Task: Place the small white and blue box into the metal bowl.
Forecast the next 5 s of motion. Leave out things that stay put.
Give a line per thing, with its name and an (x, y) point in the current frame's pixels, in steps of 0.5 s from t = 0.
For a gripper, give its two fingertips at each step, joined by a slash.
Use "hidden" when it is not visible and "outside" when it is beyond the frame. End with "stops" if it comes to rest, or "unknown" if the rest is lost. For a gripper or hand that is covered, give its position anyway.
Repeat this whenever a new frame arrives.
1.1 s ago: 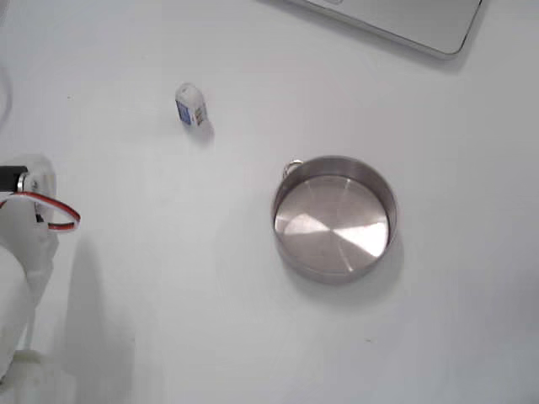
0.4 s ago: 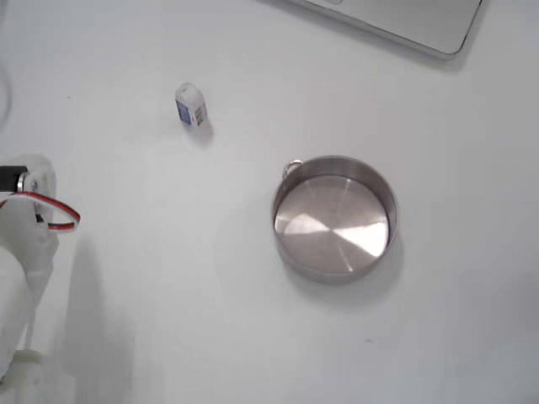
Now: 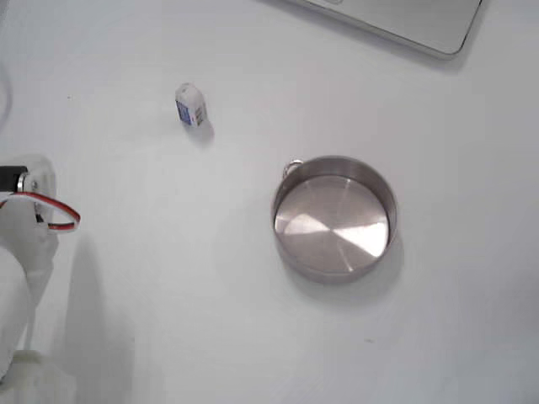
white robot gripper: (30, 160)/(40, 158) (30, 160)/(40, 158) (30, 160)/(40, 158) (30, 160)/(40, 158) (34, 156)/(44, 155) (64, 117)/(72, 115) (122, 35)/(126, 29) (137, 69)/(158, 70) (153, 103)/(190, 110) (161, 123)/(212, 135) (164, 108)/(218, 120)

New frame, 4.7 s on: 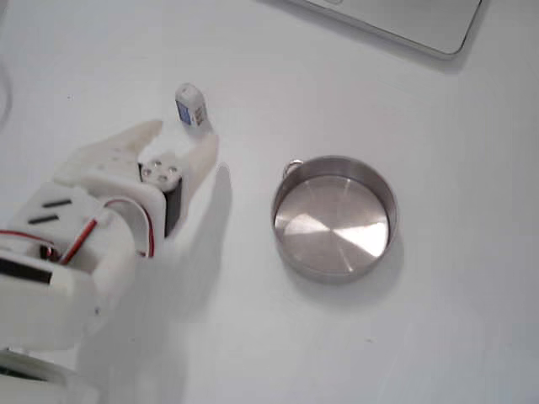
small white and blue box: (191, 105) (191, 105) (191, 105) (190, 110) (190, 113) (204, 97) (265, 132) (289, 170) (301, 206) (313, 241) (313, 241)
white robot gripper: (160, 122)/(215, 136) (167, 98)/(221, 110) (172, 87)/(224, 99) (184, 87)/(217, 96) (195, 86)/(212, 93) (212, 66)/(229, 74) (279, 100)/(295, 112) (274, 86)/(289, 94) (247, 57)/(261, 58) (221, 27)/(233, 22) (147, 79)/(158, 75)

